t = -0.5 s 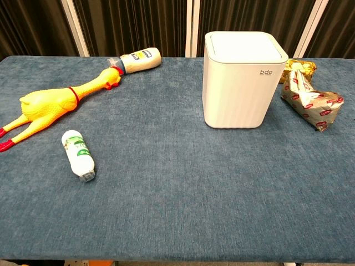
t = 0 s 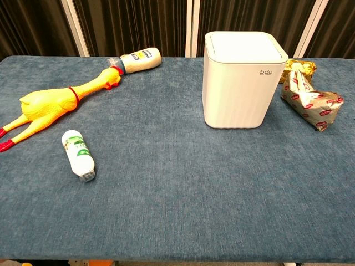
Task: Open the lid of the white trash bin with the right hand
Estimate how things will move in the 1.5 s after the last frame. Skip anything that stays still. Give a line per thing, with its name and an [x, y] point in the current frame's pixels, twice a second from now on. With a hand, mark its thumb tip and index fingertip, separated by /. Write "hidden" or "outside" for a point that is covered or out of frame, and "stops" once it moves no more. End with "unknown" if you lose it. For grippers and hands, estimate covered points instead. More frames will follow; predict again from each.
white trash bin lid: [245, 47] [245, 47] [242, 46] [242, 29]
right robot hand: outside [349, 81]/[314, 33] [260, 84]/[232, 53] [305, 62]/[302, 16]

